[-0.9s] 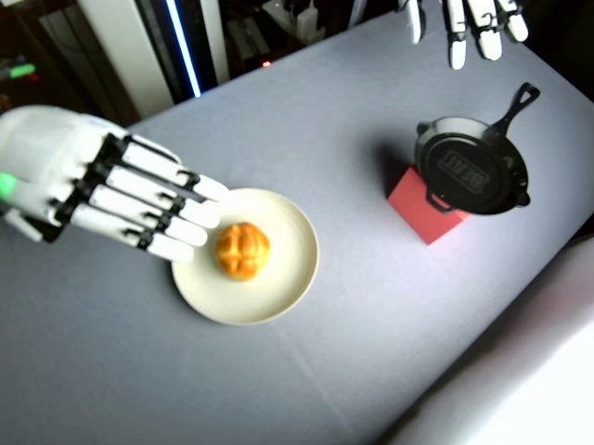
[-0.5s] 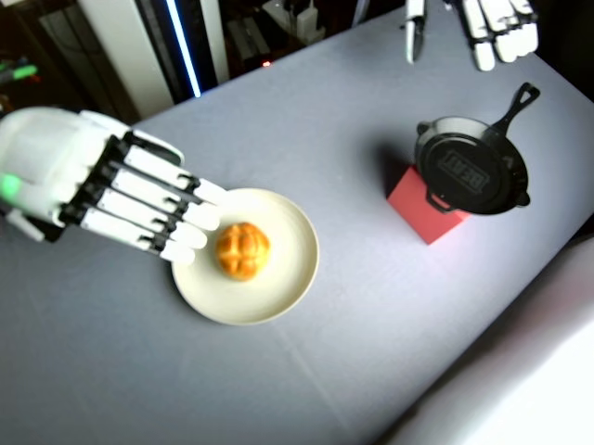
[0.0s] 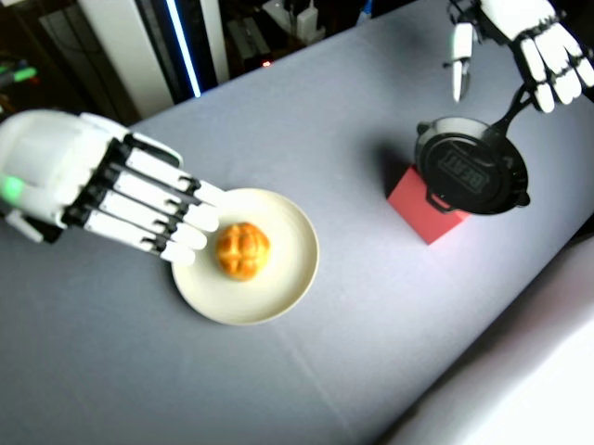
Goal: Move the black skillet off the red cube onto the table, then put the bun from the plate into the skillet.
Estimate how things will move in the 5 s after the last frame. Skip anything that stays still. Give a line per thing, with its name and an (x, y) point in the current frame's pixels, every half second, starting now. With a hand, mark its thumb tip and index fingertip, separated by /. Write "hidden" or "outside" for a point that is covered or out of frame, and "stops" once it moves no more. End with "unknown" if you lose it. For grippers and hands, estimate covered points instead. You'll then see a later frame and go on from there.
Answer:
black skillet: (473, 162) (473, 162) (473, 160) (473, 152) (439, 115) (378, 94) (350, 97) (345, 111) (341, 125) stops
left robot hand: (180, 163)/(226, 198) (180, 170)/(222, 204) (182, 170)/(222, 204) (183, 171)/(223, 204) (184, 172)/(223, 204) (183, 172)/(222, 205) (182, 172)/(221, 206) (182, 172)/(221, 206) (182, 172)/(222, 206) (182, 174)/(225, 210) (198, 188)/(247, 219)
right robot hand: (459, 100)/(548, 110) (463, 134)/(525, 170) (476, 127)/(515, 149) (483, 111)/(510, 127) (465, 77)/(490, 96) (419, 66)/(436, 87) (396, 69)/(410, 91) (389, 76)/(404, 99) (378, 79)/(393, 103) (371, 76)/(401, 106) (368, 68)/(415, 91)

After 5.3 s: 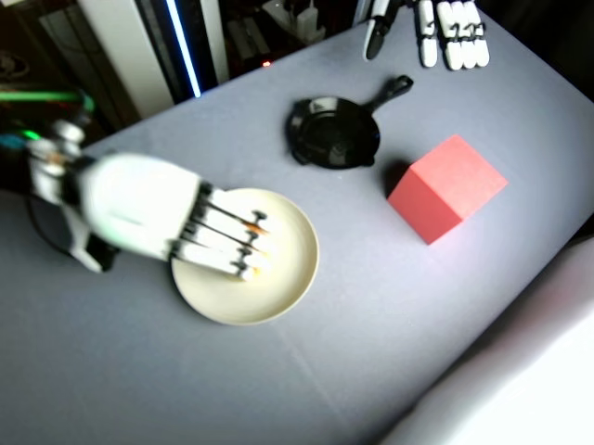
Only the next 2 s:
golden bun: (242, 251) (241, 250) (287, 167) (306, 153) (326, 138)
left robot hand: (223, 207)/(278, 228) (226, 237)/(270, 254) (287, 151)/(320, 146) (315, 121)/(348, 111) (343, 91)/(375, 75)
right robot hand: (369, 58)/(429, 65) (370, 58)/(430, 64) (374, 56)/(439, 60) (385, 41)/(456, 49) (395, 27)/(473, 38)

